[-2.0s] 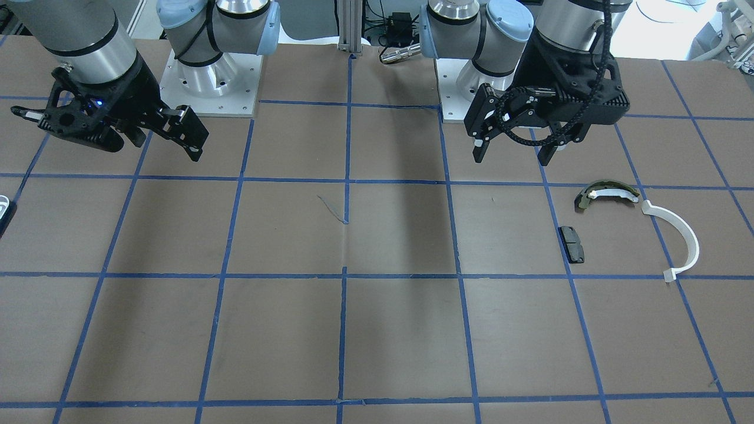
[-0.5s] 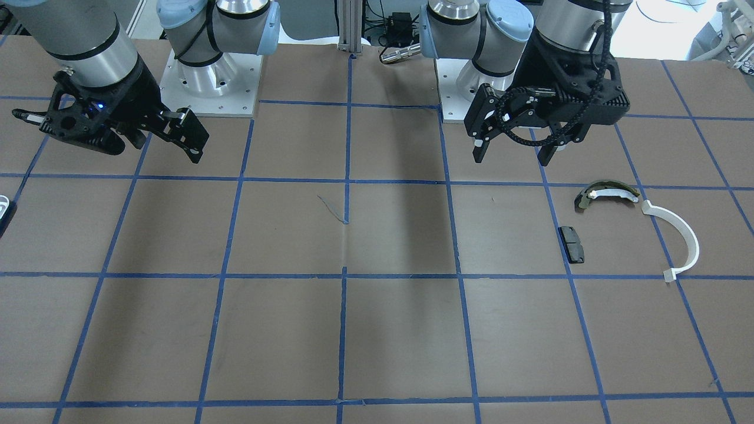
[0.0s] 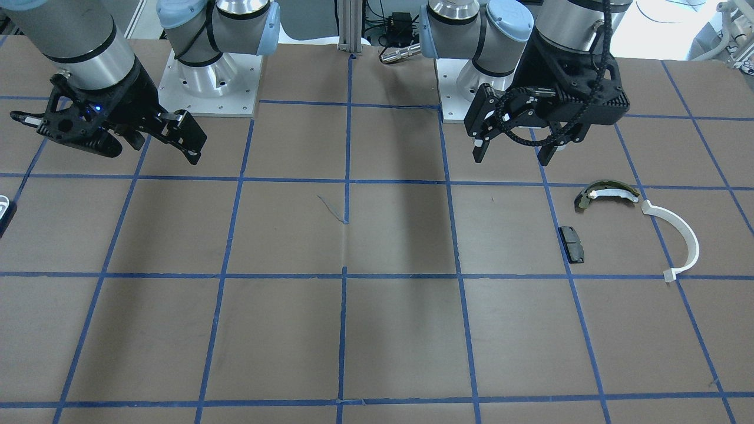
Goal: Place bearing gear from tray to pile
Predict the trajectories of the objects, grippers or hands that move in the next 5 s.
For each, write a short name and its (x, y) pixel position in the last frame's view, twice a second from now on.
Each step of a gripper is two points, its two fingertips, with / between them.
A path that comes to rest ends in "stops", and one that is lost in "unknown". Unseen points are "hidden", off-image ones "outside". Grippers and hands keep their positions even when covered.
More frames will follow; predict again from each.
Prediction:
robot's right gripper: (196, 159)/(145, 146) (192, 166)/(142, 152) (126, 178)/(75, 168) (18, 197)/outside outside outside outside outside outside outside outside

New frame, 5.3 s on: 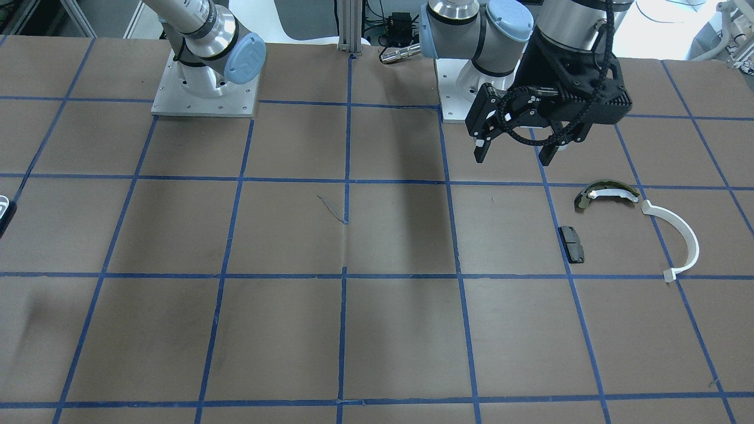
robot's left gripper: (539, 163)/(480, 159) (539, 162)/(480, 159) (540, 162)/(481, 159) (539, 162)/(480, 159) (539, 162)/(480, 159) (541, 163)/(482, 160) (541, 164)/(482, 161) (518, 187)/(464, 186) (438, 221)/(391, 223) (399, 239)/(359, 240) (391, 240)/(354, 240)
robot's right gripper: outside (77, 271)/(61, 273) (227, 266)/(214, 265) (325, 257)/(313, 256) (370, 247)/(359, 246) (374, 235)/(364, 234) (374, 244)/(339, 241) (279, 263)/(233, 256) (163, 259)/(116, 254) (45, 237)/outside outside

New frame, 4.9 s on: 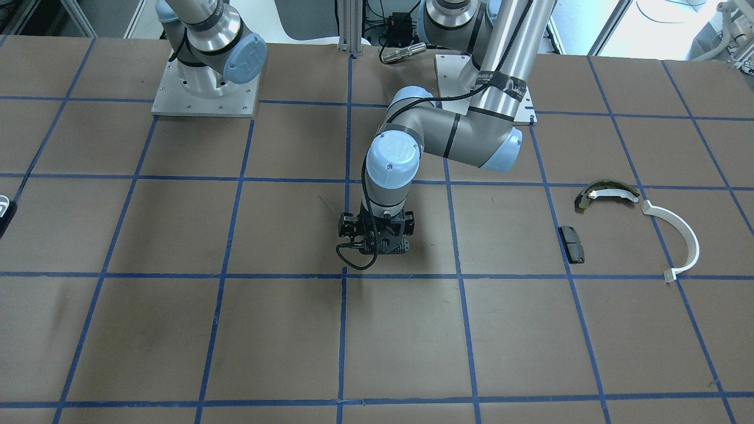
robot's left gripper: (392, 239)/(353, 240) (382, 241)/(364, 242) (380, 242)/(370, 242) (427, 257)/(416, 257) (535, 263)/(523, 262) (607, 249)/(597, 248) (617, 249)/(599, 248) (637, 242)/(596, 238) (607, 198)/(556, 201) (551, 150)/(493, 153) (544, 160)/(487, 160)
robot's right gripper: outside outside outside outside outside outside outside outside outside (43, 240)/(30, 239) (148, 232)/(135, 231)

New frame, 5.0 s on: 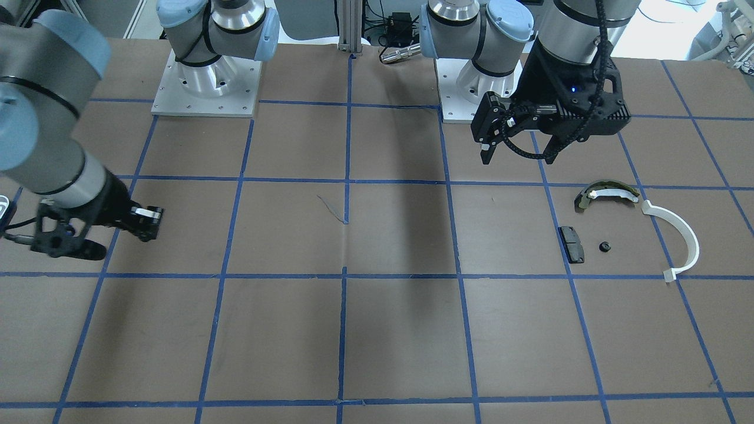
robot's left gripper: (544, 160)/(487, 160) (547, 157)/(489, 156) (546, 156)/(488, 155) (544, 162)/(486, 162) (522, 186)/(470, 186) (487, 223)/(443, 222) (432, 235)/(391, 237) (395, 242)/(356, 245) (389, 245)/(350, 246) (380, 244)/(351, 244) (372, 246)/(360, 246)
robot's right gripper: (154, 232)/(141, 231) (277, 235)/(266, 232) (342, 238)/(332, 236) (365, 235)/(355, 233) (370, 237)/(346, 233) (322, 242)/(277, 237) (261, 206)/(211, 201) (241, 182)/(188, 178) (228, 184)/(174, 179) (220, 181)/(166, 176) (219, 179)/(165, 173)

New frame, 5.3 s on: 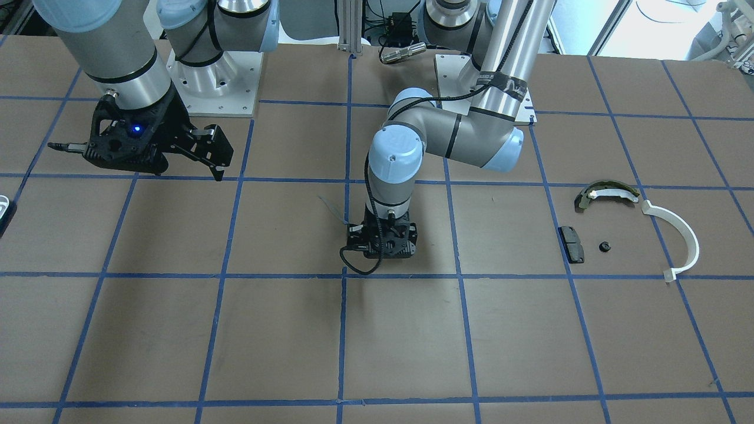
robot's left gripper: (384, 254)/(372, 254) (469, 267)/(456, 268) (558, 266)/(546, 268) (608, 258)/(596, 258) (624, 250)/(612, 249) (632, 248)/(604, 246) (648, 236)/(609, 231) (612, 208)/(569, 207) (547, 169)/(497, 172) (530, 142)/(475, 141) (526, 152)/(468, 149)
robot's right gripper: (219, 176)/(165, 170) (217, 168)/(162, 163) (217, 164)/(161, 159) (218, 164)/(162, 159) (219, 164)/(163, 159) (219, 164)/(163, 159) (218, 164)/(163, 159) (218, 164)/(162, 159) (217, 164)/(162, 159) (218, 153)/(163, 148) (219, 151)/(163, 146)

